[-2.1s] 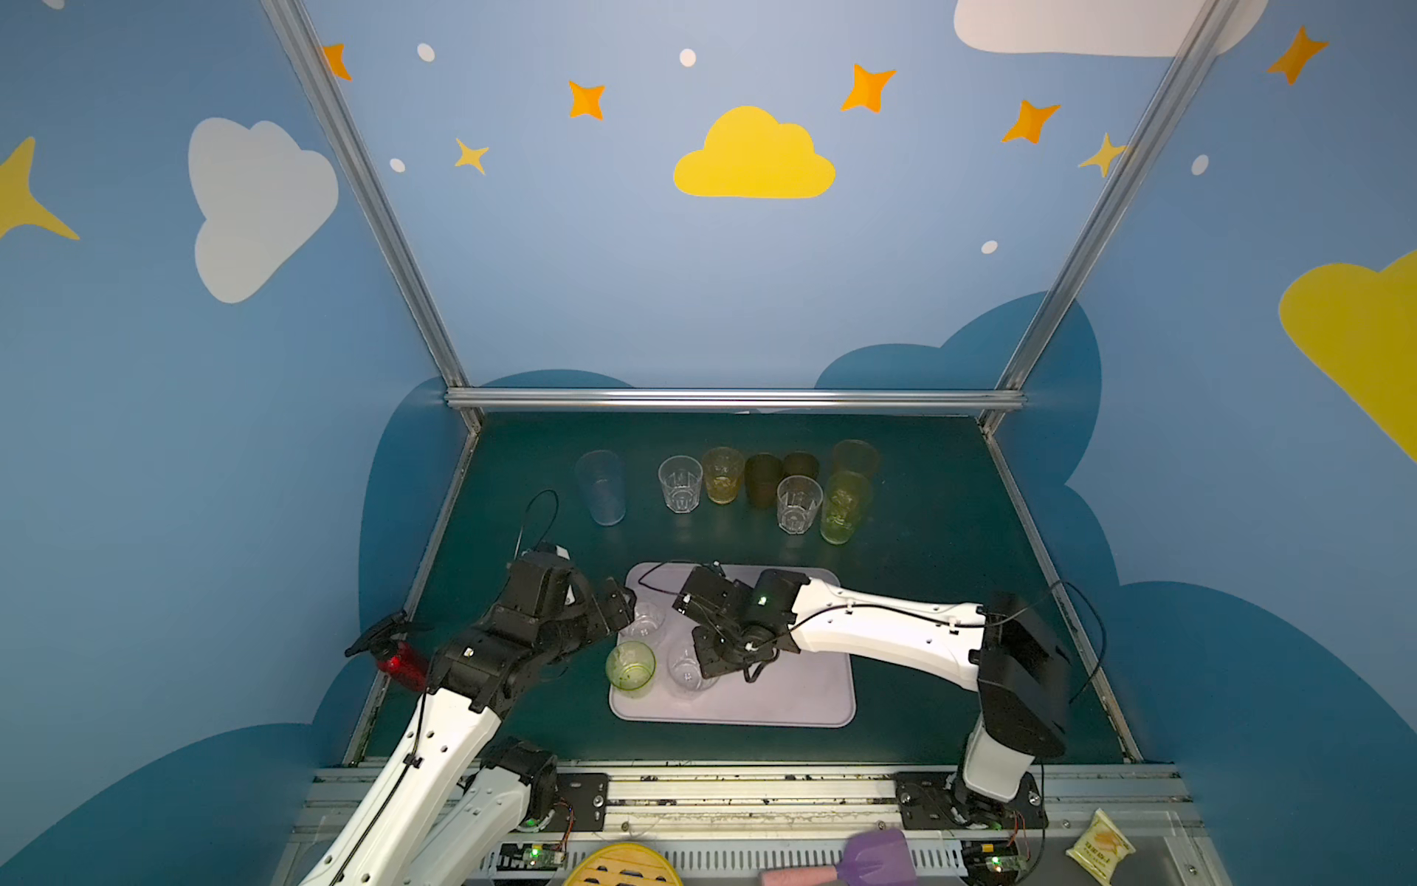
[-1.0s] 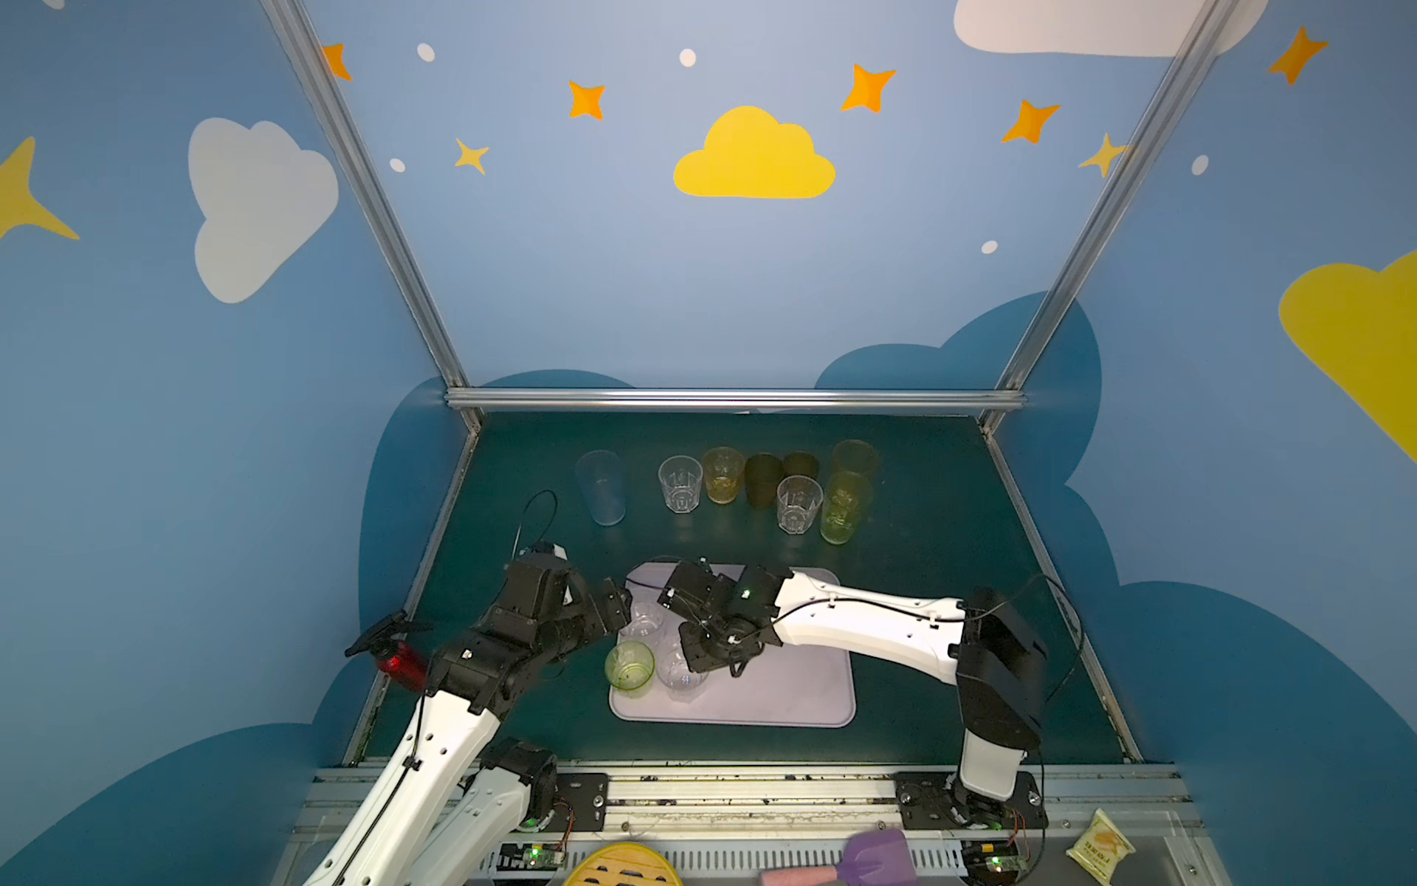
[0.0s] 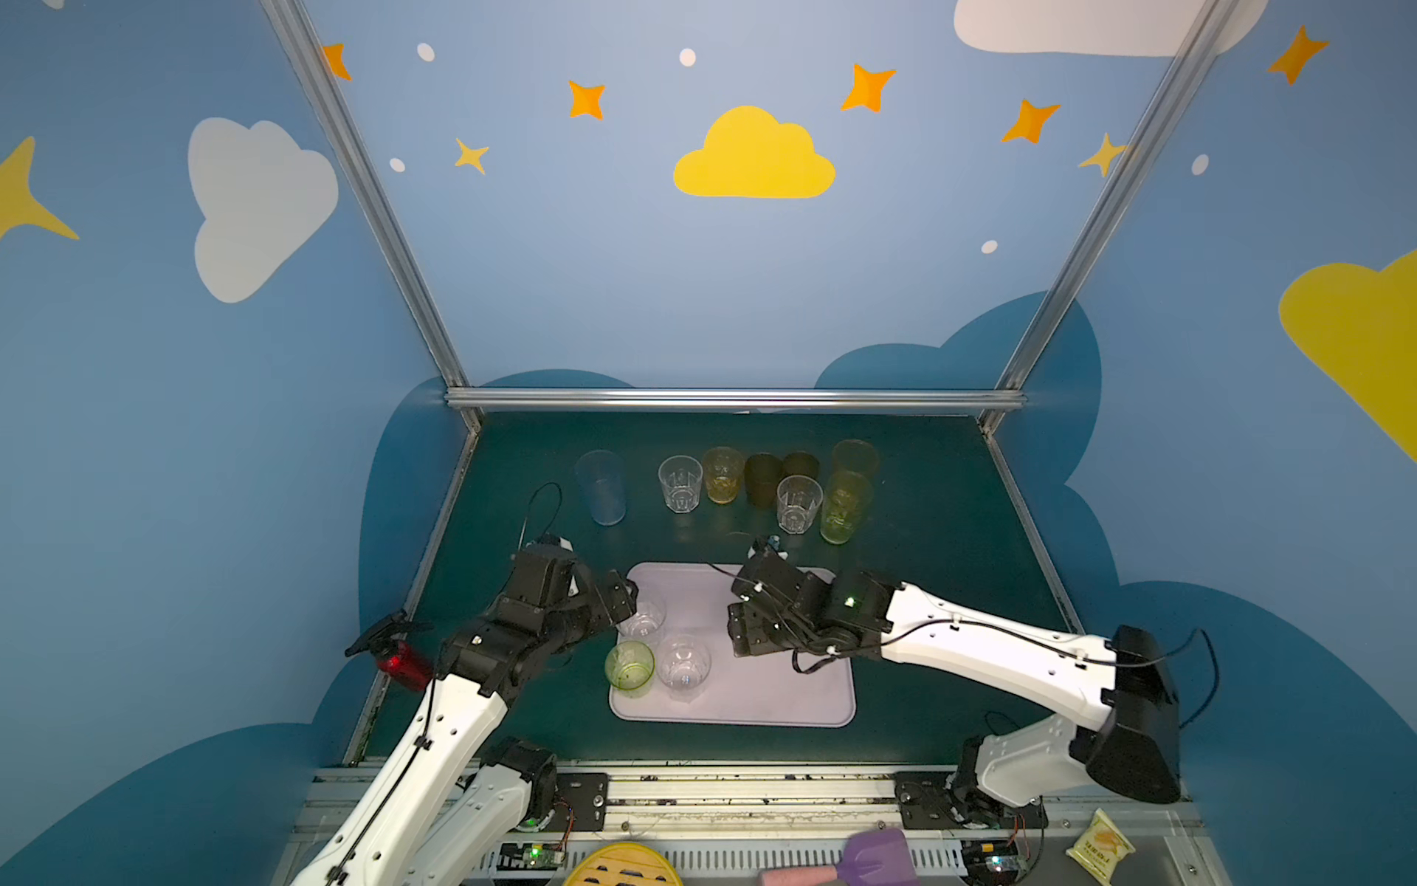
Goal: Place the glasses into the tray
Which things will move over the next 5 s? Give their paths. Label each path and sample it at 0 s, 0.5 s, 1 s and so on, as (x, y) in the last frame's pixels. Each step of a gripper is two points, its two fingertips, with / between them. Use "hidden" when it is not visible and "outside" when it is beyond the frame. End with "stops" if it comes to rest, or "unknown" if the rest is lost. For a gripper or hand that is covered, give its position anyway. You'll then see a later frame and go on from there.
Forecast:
robot's left gripper: (586, 612)/(637, 592) (619, 584)/(671, 567) (637, 537)/(689, 521) (648, 510)/(699, 495) (655, 491)/(685, 484) (652, 477)/(670, 472) (653, 473)/(667, 470) (653, 478)/(664, 476) stops
robot's right gripper: (731, 629)/(778, 621) (777, 623)/(823, 619) (808, 628)/(851, 627) (831, 633)/(871, 631) (841, 639)/(880, 637) (844, 643)/(883, 641) stops

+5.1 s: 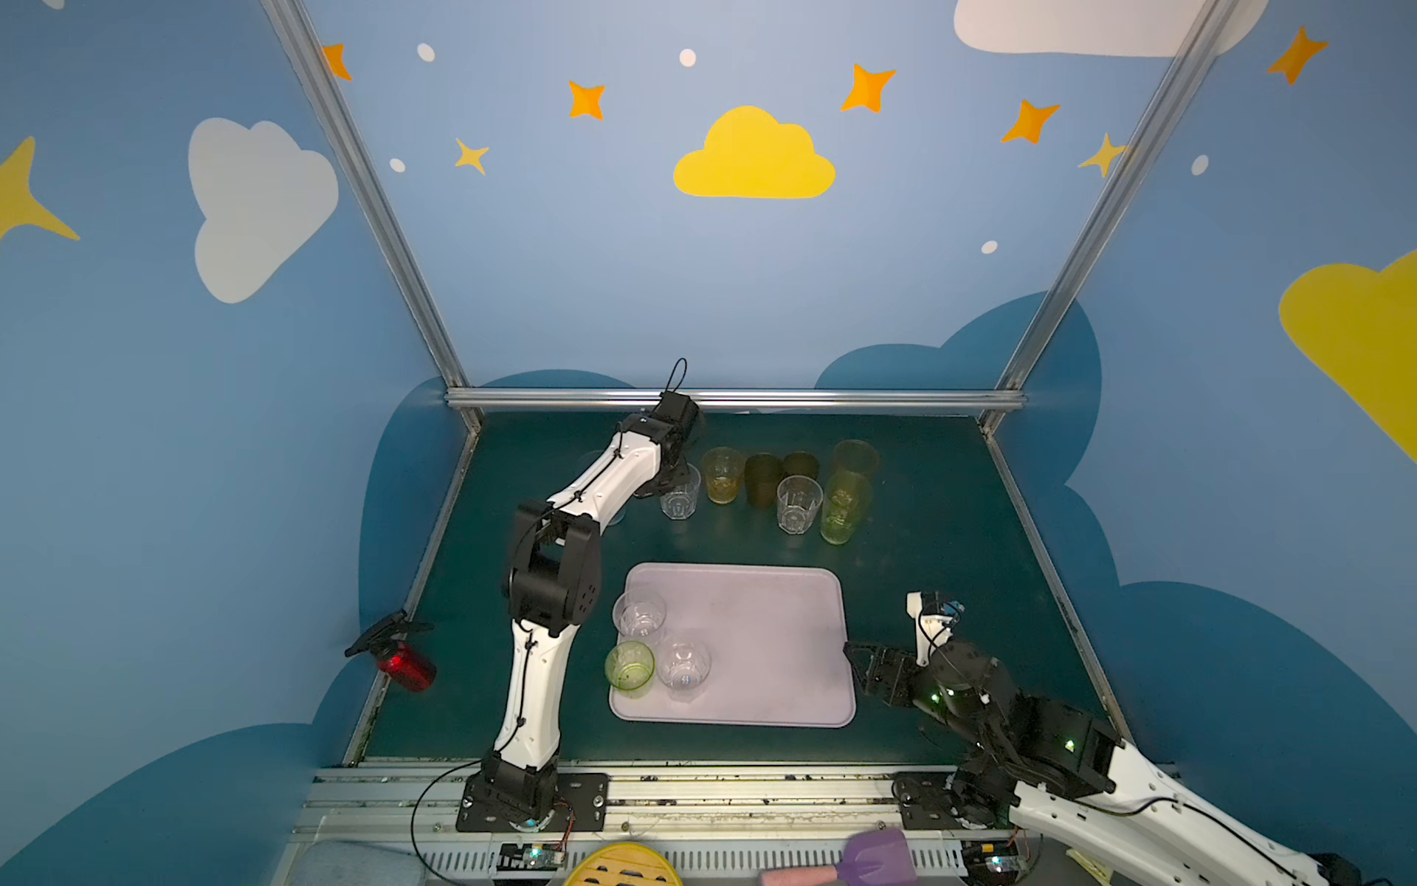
clear faceted glass: (677, 490) (671, 492) (674, 498) (684, 514) (688, 546) (692, 578) (694, 599) (695, 607) stops
robot's left gripper: (657, 483)/(657, 483) (651, 485)/(651, 485) (653, 493)/(653, 493) (656, 510)/(657, 510) (665, 558)/(665, 558) (666, 591)/(666, 591) (668, 601)/(668, 601) (671, 606)/(672, 606) (671, 610)/(671, 610) (665, 608)/(681, 607) (654, 599)/(690, 598)

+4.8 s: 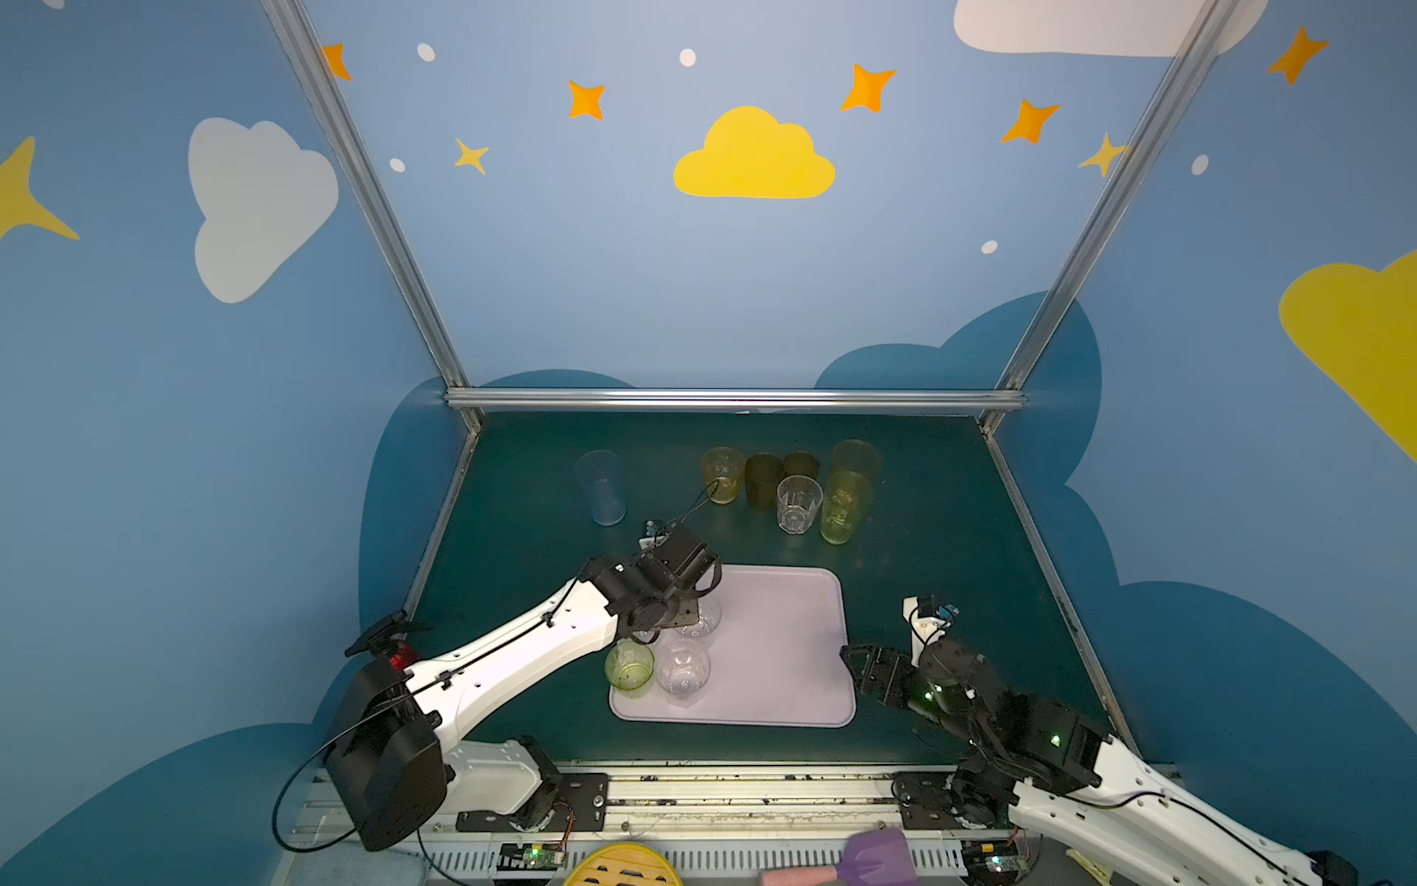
robot's left gripper: (659, 605)/(687, 604) (645, 585)/(692, 585) (623, 576)/(682, 572) (596, 588)/(654, 578) (612, 593)/(668, 583) (634, 591)/(687, 582) stops
robot's right gripper: (843, 650)/(881, 659) (837, 650)/(876, 659) (822, 634)/(864, 643) (793, 589)/(836, 595) (762, 533)/(801, 533) (763, 506)/(784, 505) (770, 503)/(783, 501) stops

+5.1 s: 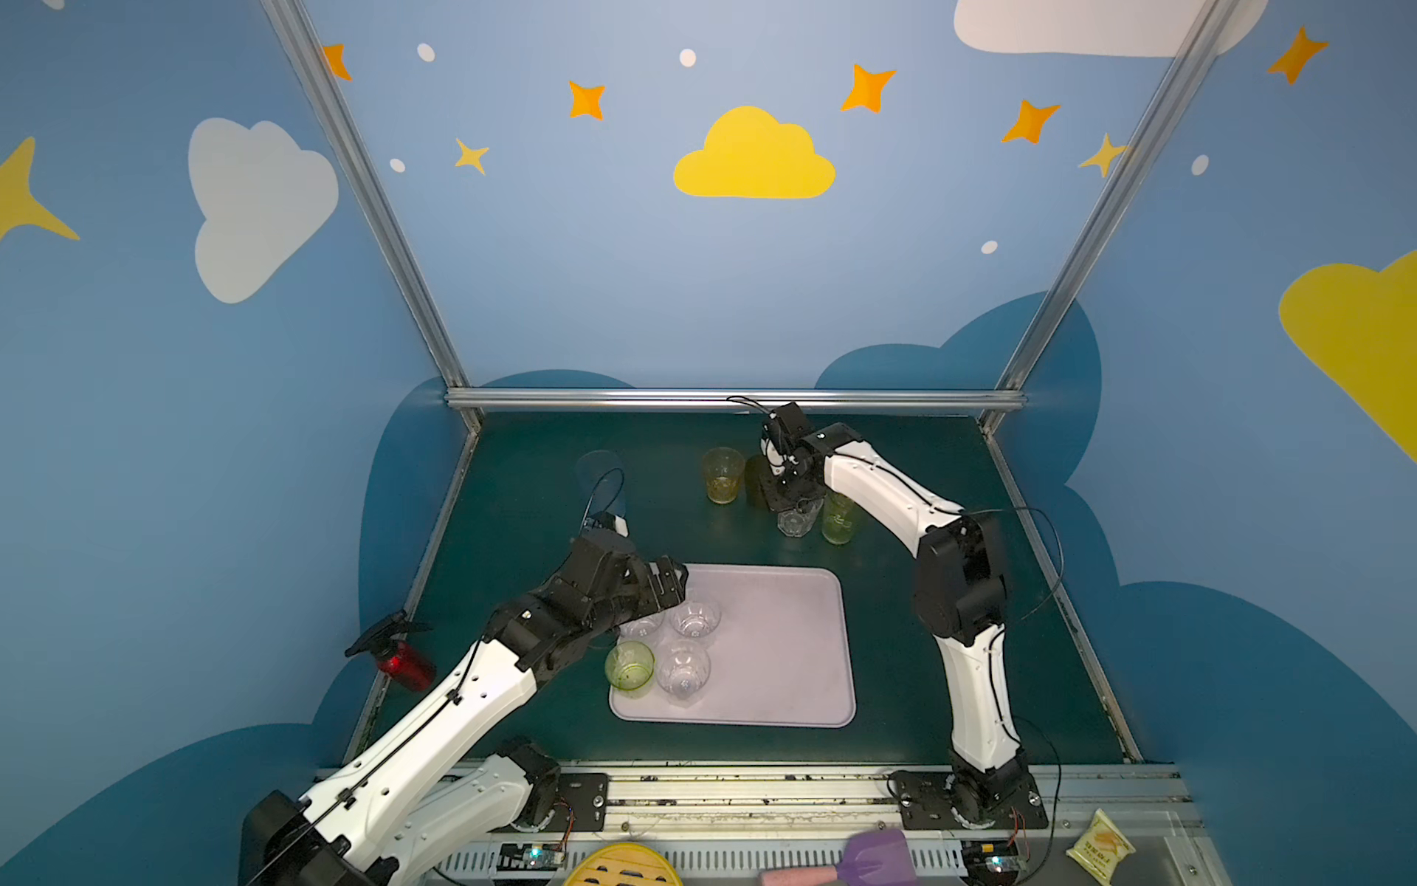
clear faceted glass: (797, 507) (788, 512) (784, 512) (782, 516) (782, 525) (790, 540) (801, 566) (804, 602) (797, 635) (773, 652) (754, 663)
robot's left gripper: (635, 587)/(687, 575) (632, 587)/(684, 575) (632, 588)/(684, 576) (631, 591)/(683, 579) (633, 592)/(684, 579) (640, 596)/(689, 581) (655, 605)/(703, 591) (657, 613)/(706, 601) (647, 619)/(695, 606) stops
robot's right gripper: (776, 502)/(776, 502) (771, 503)/(771, 503) (767, 503)/(767, 503) (768, 507)/(768, 507) (771, 516)/(771, 516) (783, 532)/(783, 532) (795, 558)/(795, 558) (803, 596)/(803, 596) (790, 620)/(790, 620) (765, 639)/(765, 639) (746, 659)/(746, 659)

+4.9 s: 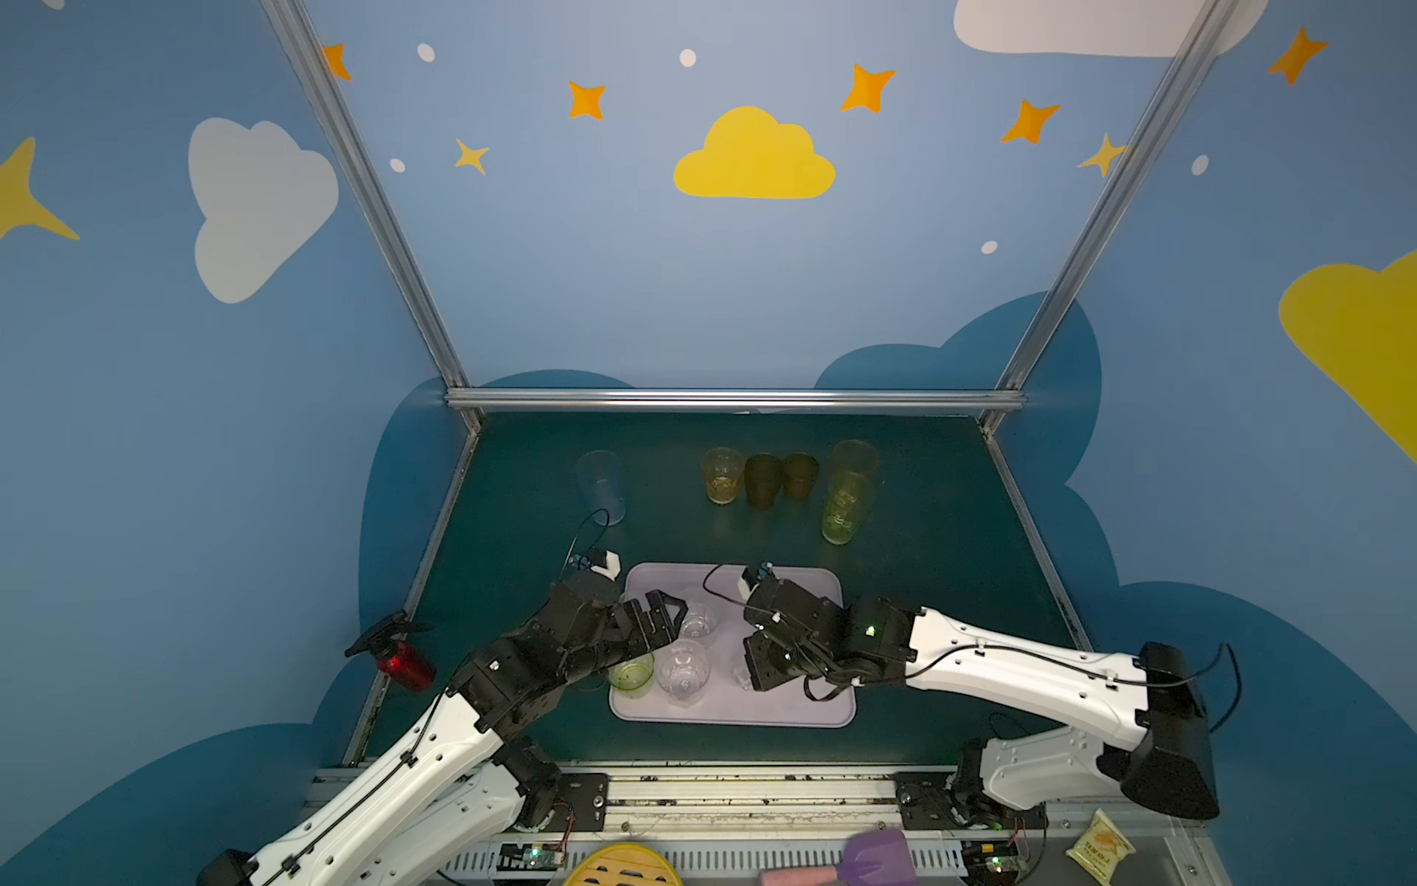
robot's left gripper: (638, 625)/(687, 611) (637, 625)/(686, 611) (634, 628)/(684, 614) (632, 626)/(682, 613) (629, 630)/(680, 616) (632, 629)/(683, 616) (654, 601)/(707, 587) (666, 563)/(717, 544) (678, 524)/(726, 503) (676, 497)/(714, 476) (687, 482)/(710, 471)
robot's right gripper: (749, 656)/(749, 656) (735, 672)/(735, 672) (724, 677)/(724, 677) (712, 675)/(718, 672) (710, 674)/(729, 665) (734, 644)/(777, 628) (775, 637)/(819, 623) (798, 641)/(840, 629) (815, 649)/(855, 637) stops

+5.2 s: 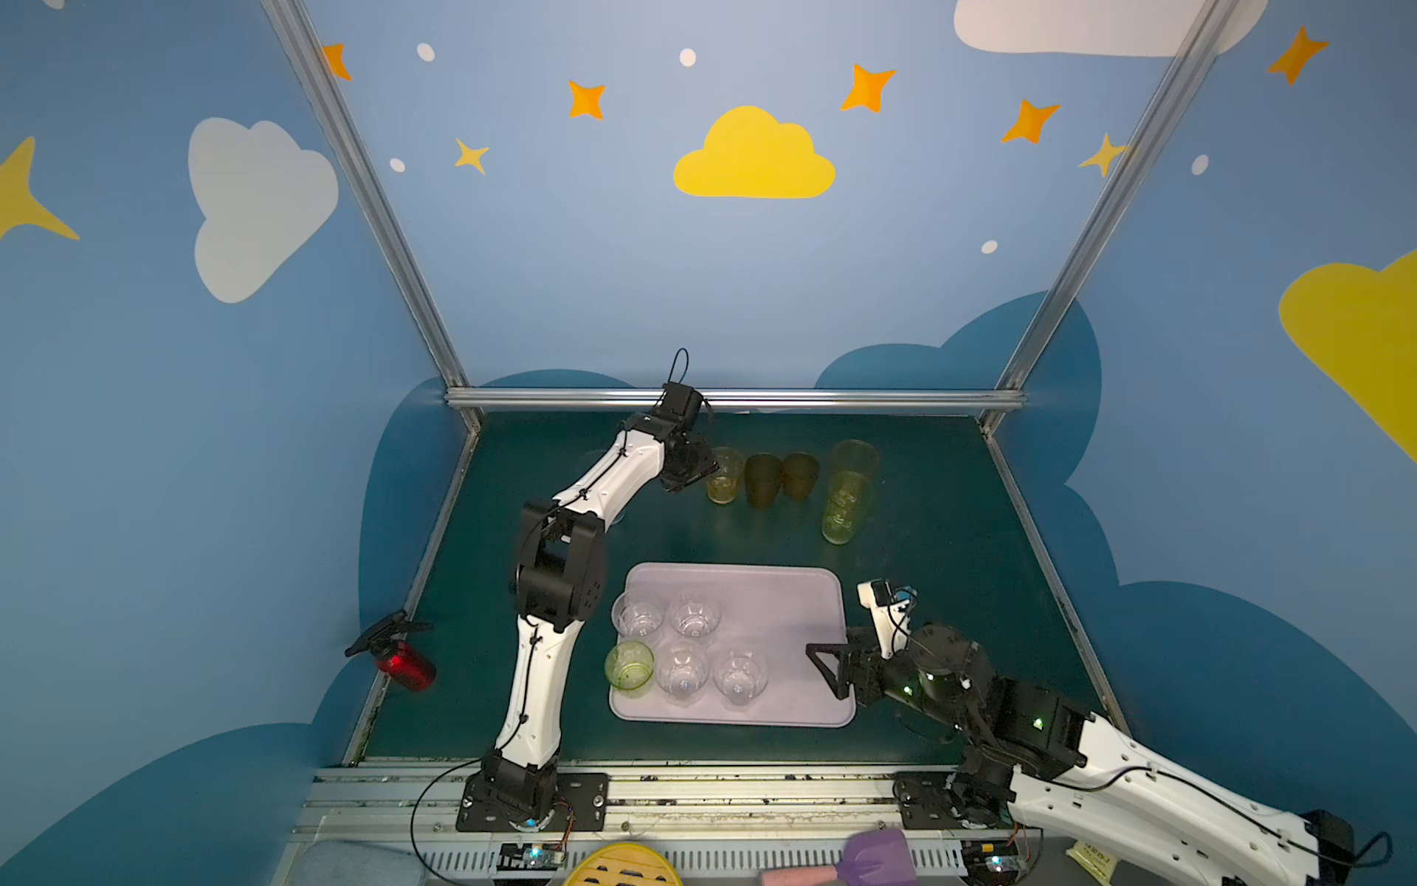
small amber glass: (724, 474) (724, 474) (724, 474) (720, 472) (715, 470) (711, 466) (730, 492) (739, 527) (746, 549) (753, 582) (757, 589)
robot's left gripper: (690, 477)/(713, 467) (693, 471)/(712, 463) (695, 466)/(706, 461) (696, 473)/(699, 472) (693, 474)/(694, 474) (690, 469)/(691, 469) (705, 494)/(706, 493) (709, 532)/(710, 532) (724, 544)/(726, 544) (724, 577)/(725, 577) (731, 591)/(732, 591)
robot's right gripper: (809, 647)/(845, 632) (813, 646)/(849, 632) (812, 646)/(848, 633) (811, 646)/(848, 634) (805, 636)/(843, 627) (812, 610)/(850, 602) (814, 610)/(847, 608) (817, 627)/(844, 630) (829, 632)/(852, 635) (833, 646)/(854, 651) (837, 651)/(858, 656)

